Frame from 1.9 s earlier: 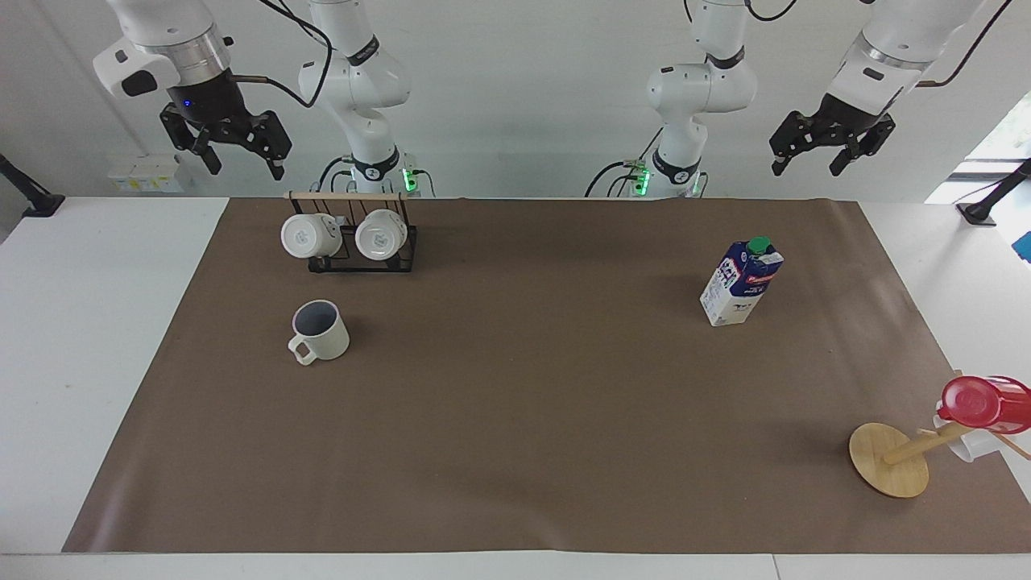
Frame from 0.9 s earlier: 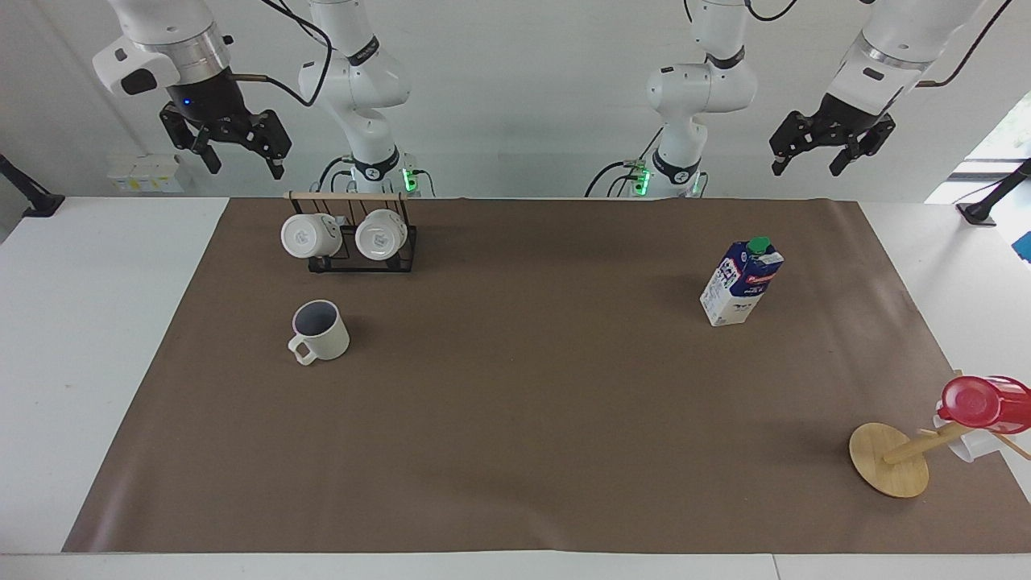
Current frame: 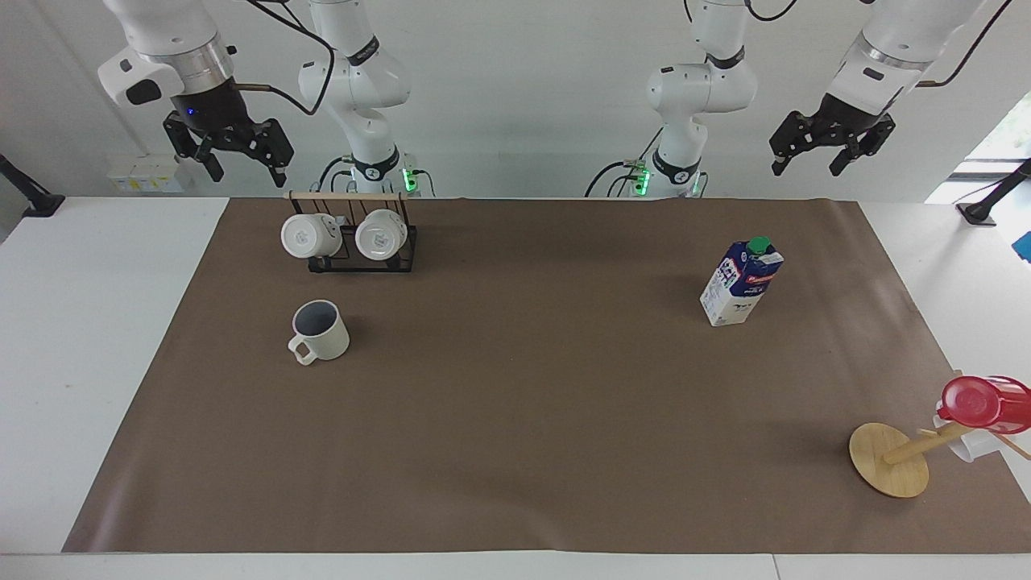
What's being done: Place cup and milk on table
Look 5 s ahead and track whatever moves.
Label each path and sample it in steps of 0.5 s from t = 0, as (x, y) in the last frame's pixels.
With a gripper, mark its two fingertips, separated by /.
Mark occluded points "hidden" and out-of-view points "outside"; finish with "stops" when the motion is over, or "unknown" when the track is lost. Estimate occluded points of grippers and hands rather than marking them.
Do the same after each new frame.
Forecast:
white mug with dark interior: (321, 330) (321, 330) (321, 330) (321, 330) (321, 330) (318, 332) (310, 346) (358, 331) (412, 313) (471, 301) (503, 307)
robot's right gripper: (221, 180)/(279, 185) (259, 249)/(313, 252) (301, 307)/(349, 314) (313, 323)/(358, 329) (313, 329)/(356, 335) (330, 336)/(341, 337) (330, 347)/(332, 347) (369, 335)/(371, 336) (426, 322)/(428, 323) (489, 307)/(490, 308) (521, 317)/(523, 318)

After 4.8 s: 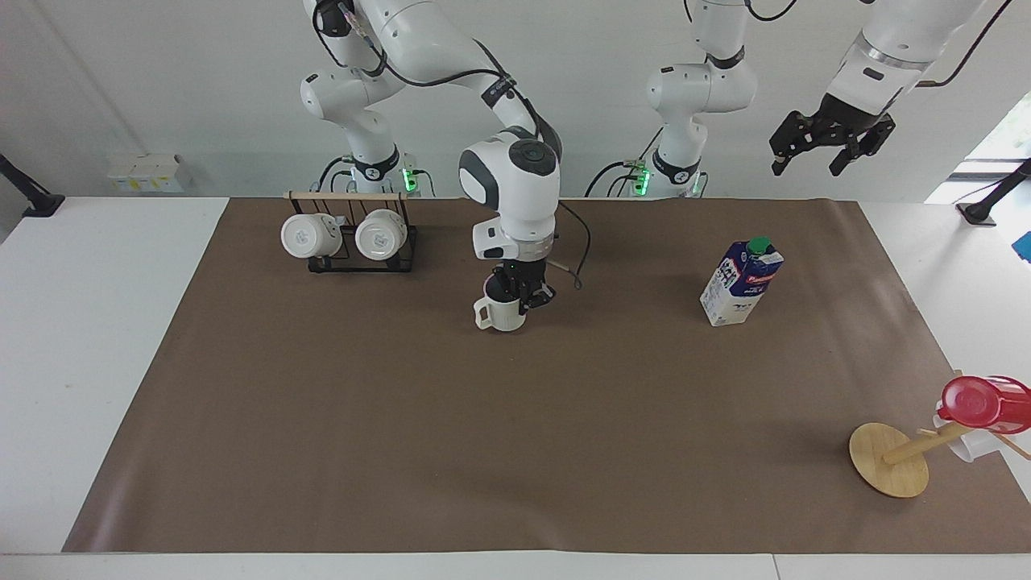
robot's left gripper: (780, 171)/(834, 171) (780, 171)/(834, 171) (778, 171)/(832, 171) (784, 171)/(838, 170) (787, 171)/(840, 170) (777, 199)/(829, 197) (752, 242)/(802, 242) (744, 250)/(793, 252) (742, 257)/(789, 258) (737, 258)/(783, 260) (739, 261)/(776, 262)
robot's right gripper: (520, 312)/(521, 313) (523, 325)/(525, 326) (525, 326)/(527, 327) (525, 326)/(527, 327) (508, 320)/(538, 333) (488, 301)/(533, 314) (419, 271)/(468, 282) (312, 260)/(365, 269) (239, 255)/(295, 262) (215, 223)/(275, 231) (211, 185)/(269, 191)

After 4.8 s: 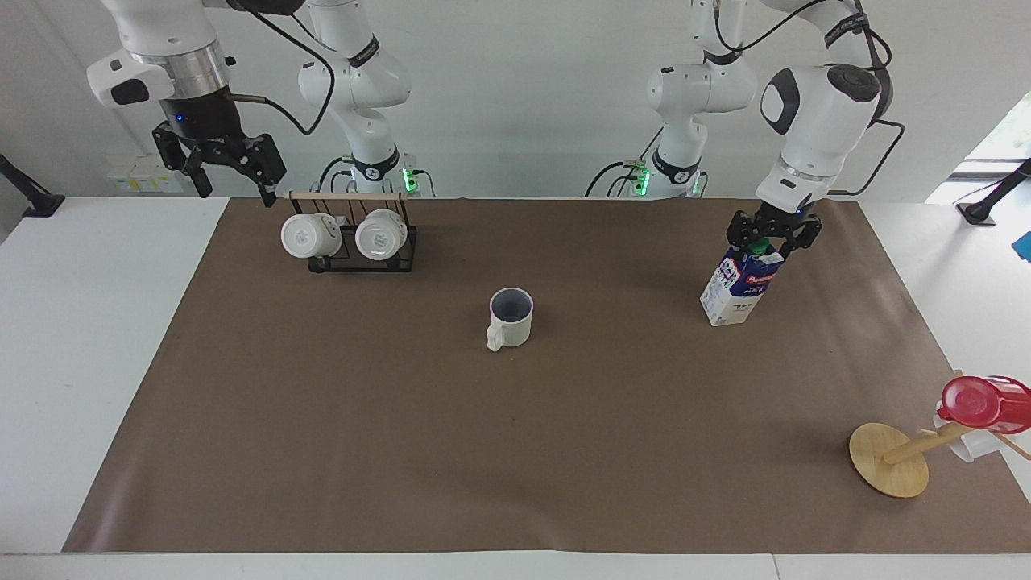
blue and white milk carton: (741, 282) (742, 282) (733, 278) (669, 268) (619, 275) (609, 299) (599, 305) (590, 308) stops
robot's left gripper: (738, 260)/(780, 261) (744, 263)/(765, 264) (746, 255)/(768, 256) (673, 243)/(694, 243) (614, 249)/(635, 248) (609, 275)/(629, 273) (589, 287)/(610, 285) (586, 287)/(607, 285) (583, 285)/(604, 283) (582, 284)/(606, 283) (572, 279)/(619, 277)

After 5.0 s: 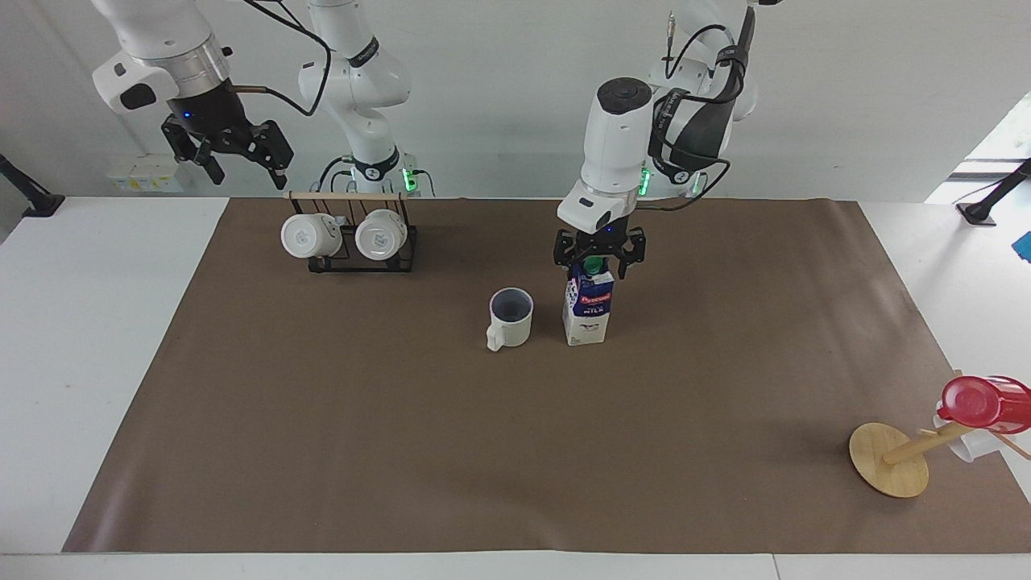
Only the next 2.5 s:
robot's left gripper: (571, 279)/(619, 278) (623, 252)/(674, 247) (744, 227)/(803, 227) (789, 214)/(848, 213) (783, 210)/(841, 211) (779, 210)/(836, 211)

